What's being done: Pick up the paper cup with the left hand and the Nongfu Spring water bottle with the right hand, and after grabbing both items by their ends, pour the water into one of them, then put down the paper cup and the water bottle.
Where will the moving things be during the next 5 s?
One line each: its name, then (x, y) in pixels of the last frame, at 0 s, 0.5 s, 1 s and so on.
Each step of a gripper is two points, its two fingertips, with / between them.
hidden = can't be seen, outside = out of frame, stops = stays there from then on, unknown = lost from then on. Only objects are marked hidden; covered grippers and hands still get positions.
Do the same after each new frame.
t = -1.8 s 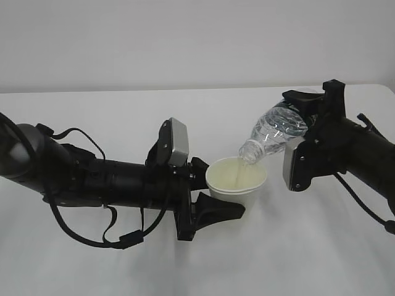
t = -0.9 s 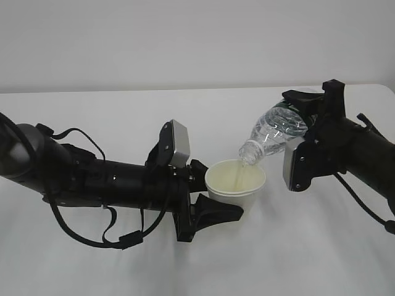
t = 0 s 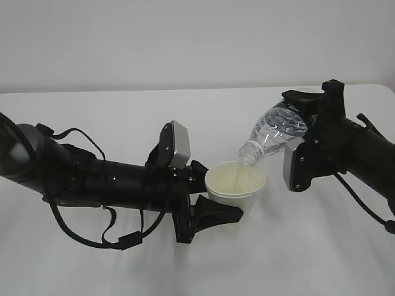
white paper cup: (235, 190) (235, 190) (235, 190) (235, 190) (235, 190) (235, 191) (235, 195) (235, 196) (235, 197) stops
robot's left gripper: (234, 190)/(240, 213) (233, 190)/(240, 213) (233, 190)/(240, 213) (233, 190)/(240, 213) (233, 190)/(240, 213) (232, 191)/(239, 213) (233, 195)/(239, 218) (233, 195)/(238, 219) (232, 197)/(238, 220) stops

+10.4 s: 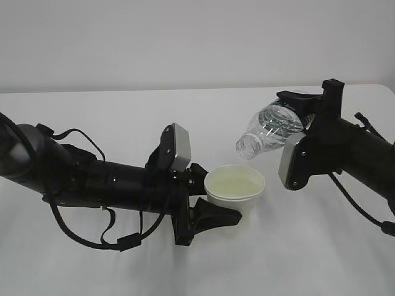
white paper cup: (235, 193) (235, 192) (234, 191) (234, 190) (231, 179) (226, 162) (222, 147) (207, 134) (190, 121) (173, 109) (151, 103)
clear water bottle with green label: (281, 123) (289, 115) (301, 103) (314, 91) (328, 84) (342, 80) (343, 80) (342, 85) (341, 89) (340, 94) (340, 94)
robot's left gripper: (233, 193)/(239, 216) (233, 193)/(239, 215) (233, 193)/(239, 215) (232, 191)/(239, 213) (229, 176)/(239, 194) (224, 160)/(236, 175) (221, 145)/(234, 159) (214, 134)/(228, 147) (195, 122)/(210, 132) (172, 111)/(187, 120) (150, 104)/(164, 112)
robot's right gripper: (276, 119)/(280, 97) (274, 118)/(286, 96) (280, 112)/(298, 94) (290, 106)/(311, 94) (305, 100)/(328, 93) (316, 98)/(338, 93) (317, 98)/(339, 93) (316, 110)/(338, 106) (315, 116)/(336, 112) stops

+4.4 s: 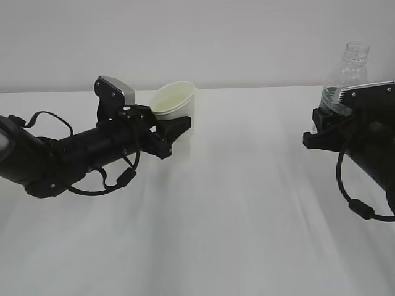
white paper cup: (175, 110) (154, 103) (133, 97) (113, 91) (97, 92) (84, 94) (85, 101) (86, 108) (87, 115) (88, 121) (88, 124)
robot's left gripper: (175, 113)/(189, 121) (152, 105)/(166, 112) (132, 100)/(147, 106) (111, 95)/(127, 100) (94, 98)/(111, 101) (80, 96)/(98, 99) (80, 99)/(98, 102) (83, 113)/(100, 116) (85, 121)/(102, 124) (86, 126)/(103, 129) (82, 126)/(107, 129)

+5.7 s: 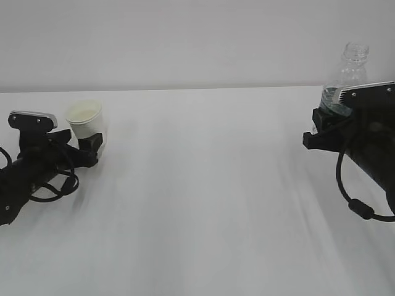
clear water bottle with green label: (340, 94) (340, 94) (342, 96) (339, 104) (336, 106) (327, 116) (317, 128) (315, 131) (319, 133) (322, 135) (323, 135)
robot's left gripper: (74, 135)/(100, 137) (67, 132)/(94, 135) (64, 138)/(91, 143) (69, 135)/(96, 141) (74, 136)/(101, 144) (74, 134)/(101, 142) (74, 134)/(101, 142) (74, 134)/(100, 142) (74, 134)/(100, 142) (70, 128)/(96, 136) (49, 108)/(79, 115)
robot's right gripper: (316, 116)/(336, 113) (316, 116)/(336, 113) (317, 115)/(338, 114) (314, 125)/(334, 124) (312, 127)/(332, 125) (304, 136)/(323, 134) (296, 146)/(314, 143) (291, 147)/(318, 142) (298, 147)/(327, 143) (304, 152)/(334, 149) (312, 149)/(344, 145)

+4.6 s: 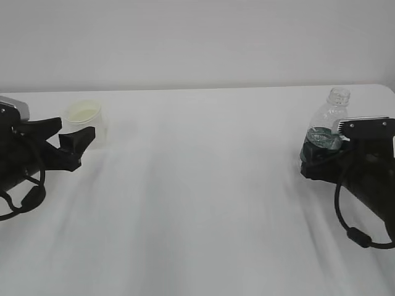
robot's left gripper: (64, 123)/(91, 130) (45, 99)/(75, 106) (15, 63)/(49, 71) outside outside outside stops
robot's right gripper: (306, 150)/(337, 147) (313, 146)/(345, 142) (320, 127)/(353, 122) (340, 98)/(378, 93) (370, 81)/outside outside outside outside outside outside outside

